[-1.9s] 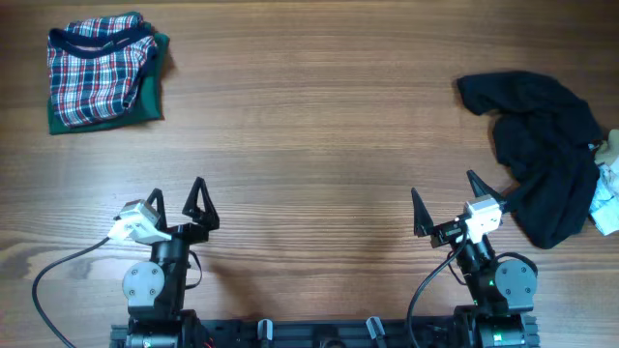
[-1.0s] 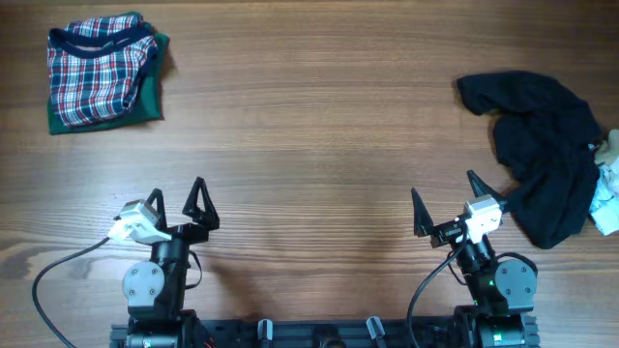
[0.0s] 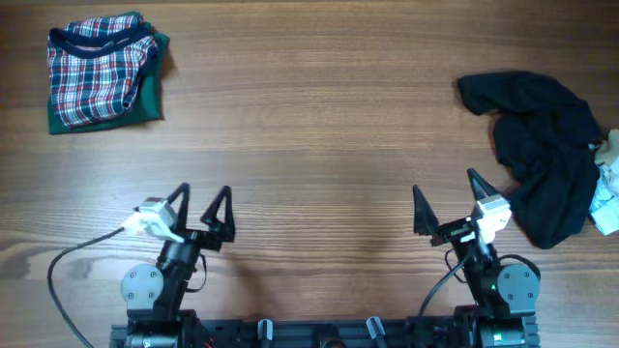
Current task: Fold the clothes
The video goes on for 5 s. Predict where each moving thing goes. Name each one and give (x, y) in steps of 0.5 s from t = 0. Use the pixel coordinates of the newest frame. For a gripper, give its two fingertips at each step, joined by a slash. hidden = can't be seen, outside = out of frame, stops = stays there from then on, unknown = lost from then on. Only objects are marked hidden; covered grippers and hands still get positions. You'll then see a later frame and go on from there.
black t-shirt: (543, 150) (543, 150) (543, 150) (543, 150) (538, 131) (416, 126) (413, 126) (411, 126) (406, 127) (385, 133) (373, 145)
robot's left gripper: (185, 184)/(224, 186) (258, 131)/(299, 136) (321, 155)/(361, 164) (317, 160)/(358, 169) (310, 137)/(352, 145) (316, 136)/(349, 143) (362, 136)/(406, 161) (379, 125)/(390, 128) (389, 132)/(389, 132) (323, 128)/(323, 128) (296, 158)/(296, 158)
robot's right gripper: (417, 186)/(467, 170) (410, 120)/(459, 97) (523, 103)/(562, 131) (538, 124)/(568, 143) (551, 79)/(551, 79) (460, 55)/(460, 55) (447, 55)/(447, 55) (442, 57)/(442, 57) (442, 58)/(442, 58) (440, 60)/(440, 60) (428, 60)/(458, 53)

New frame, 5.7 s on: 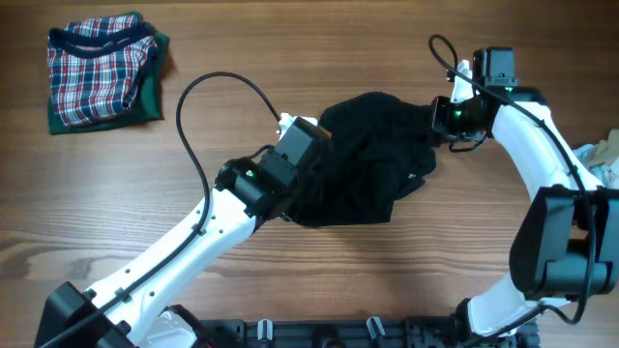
black t-shirt: (358, 162) (359, 166) (358, 169) (346, 175) (343, 173) (345, 171) (361, 122) (357, 122) (344, 120) (296, 150) (265, 150)
robot's left gripper: (304, 170)/(304, 170) (255, 138)/(292, 136) (252, 130)/(293, 128) (189, 135)/(229, 120) (290, 157)/(320, 158) (297, 172)/(327, 174) (303, 155)/(335, 164) (333, 116)/(371, 125) (322, 93)/(322, 93) (244, 111)/(244, 111) (208, 56)/(208, 56)
robot's right gripper: (424, 122)/(441, 126) (453, 50)/(454, 50) (393, 98)/(394, 98) (305, 138)/(331, 127) (379, 144)/(408, 144) (378, 143)/(378, 143) (393, 22)/(393, 21) (386, 46)/(386, 46) (394, 41)/(395, 41) (479, 65)/(480, 65) (401, 140)/(405, 136)

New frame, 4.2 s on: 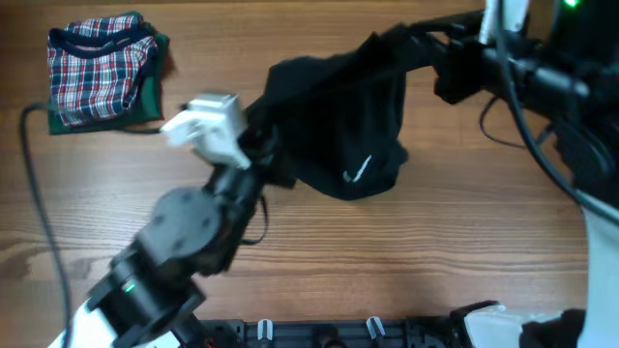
black t-shirt: (337, 118) (269, 171) (263, 135) (267, 139) (270, 178) (267, 192) (263, 195) (324, 171) (406, 137) (357, 184) (357, 184)
robot's left gripper: (278, 88)/(278, 88) (247, 109)/(247, 110) (218, 34)/(218, 34) (222, 42)/(222, 42) (211, 90)/(212, 89) (267, 141)/(271, 142) (203, 160)/(236, 150) (207, 161)/(240, 151) (240, 159)/(265, 155) (251, 152)/(277, 152) (254, 156)/(281, 156)
robot's right gripper: (415, 29)/(415, 29) (456, 119)/(457, 119) (346, 144)/(357, 132) (273, 125)/(291, 112) (362, 98)/(362, 98) (364, 148)/(364, 148) (320, 170)/(354, 167) (335, 182)/(335, 182) (387, 92)/(388, 91) (381, 131)/(423, 120) (383, 218)/(413, 217)

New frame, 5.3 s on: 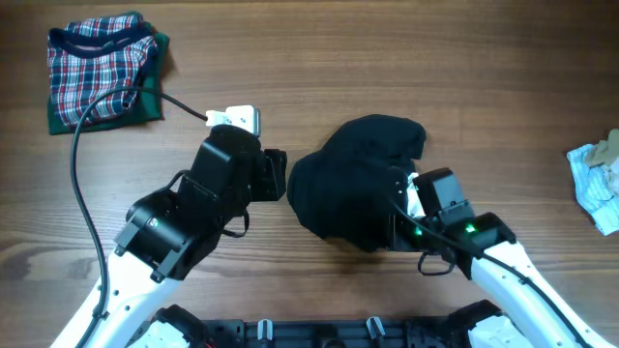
black t-shirt: (357, 184) (357, 183) (354, 181) (355, 182) (356, 181) (357, 180) (358, 179) (358, 179) (352, 182) (335, 185) (266, 161)
robot's left gripper: (254, 155)/(282, 155) (254, 155)/(283, 155) (254, 155)/(283, 155) (254, 155)/(283, 155) (253, 158)/(281, 157) (253, 158)/(281, 157) (294, 149)/(317, 160) (357, 136)/(381, 165) (382, 142)/(382, 142) (323, 123)/(323, 123) (258, 77)/(258, 78)
robot's right gripper: (379, 232)/(401, 233) (386, 231)/(387, 231) (376, 160)/(388, 158) (366, 222)/(379, 219) (351, 216)/(367, 213) (376, 150)/(376, 150) (397, 120)/(397, 120) (394, 128)/(395, 128) (395, 129)/(398, 128) (385, 123)/(443, 107) (332, 168)/(365, 146)

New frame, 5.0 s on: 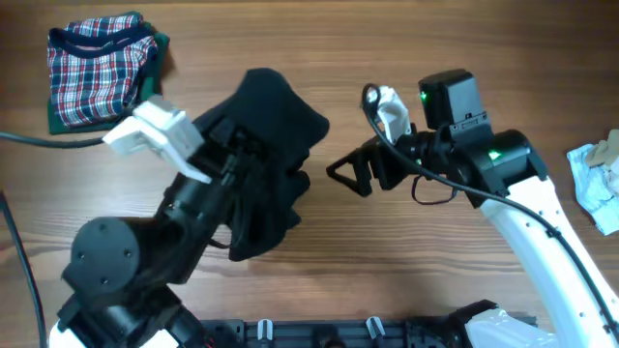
black t-shirt: (261, 159) (281, 178) (250, 170) (261, 168) (284, 161) (304, 150) (335, 141) (343, 174) (350, 188) (360, 164) (356, 147)
robot's left gripper: (265, 80)/(265, 80) (279, 97)/(279, 97) (235, 91)/(235, 91) (241, 95)/(241, 95) (251, 111)/(251, 111) (246, 107)/(246, 107) (254, 74)/(254, 74) (198, 120)/(198, 120) (217, 140)/(217, 140) (245, 86)/(246, 86) (244, 30)/(244, 30)
robot's right gripper: (331, 173)/(363, 149) (329, 190)/(350, 153) (309, 178)/(319, 156) (300, 161)/(300, 160) (397, 95)/(397, 95) (446, 93)/(446, 93) (543, 87)/(543, 87) (572, 131)/(573, 131) (595, 158)/(596, 158) (529, 73)/(530, 73) (452, 11)/(452, 12)

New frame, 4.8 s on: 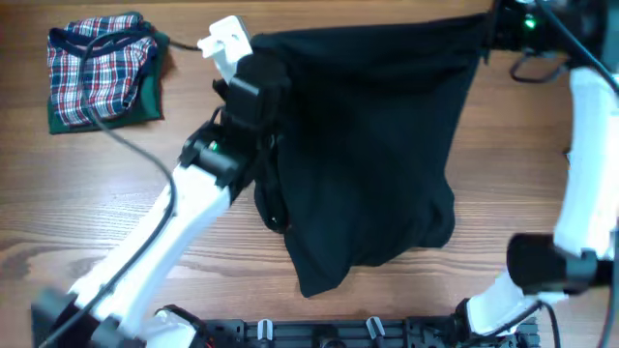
black t-shirt: (361, 145) (348, 151) (344, 153) (342, 153) (336, 153) (332, 153) (332, 153) (332, 153) (335, 153) (341, 153) (342, 153)
robot's left gripper: (252, 44)/(252, 44) (243, 49)/(253, 43) (239, 87)/(280, 76) (261, 171)/(273, 169) (250, 175)/(251, 175) (169, 157)/(169, 157) (204, 149)/(217, 141) (212, 154)/(228, 146) stops
robot's right gripper: (482, 21)/(482, 21) (418, 22)/(418, 22) (395, 48)/(437, 52) (365, 80)/(406, 78) (365, 80)/(406, 78) (365, 78)/(406, 76) (410, 89)/(468, 90) (415, 188)/(456, 200) (413, 190)/(424, 196) (454, 187)/(455, 189) (418, 182)/(445, 191)

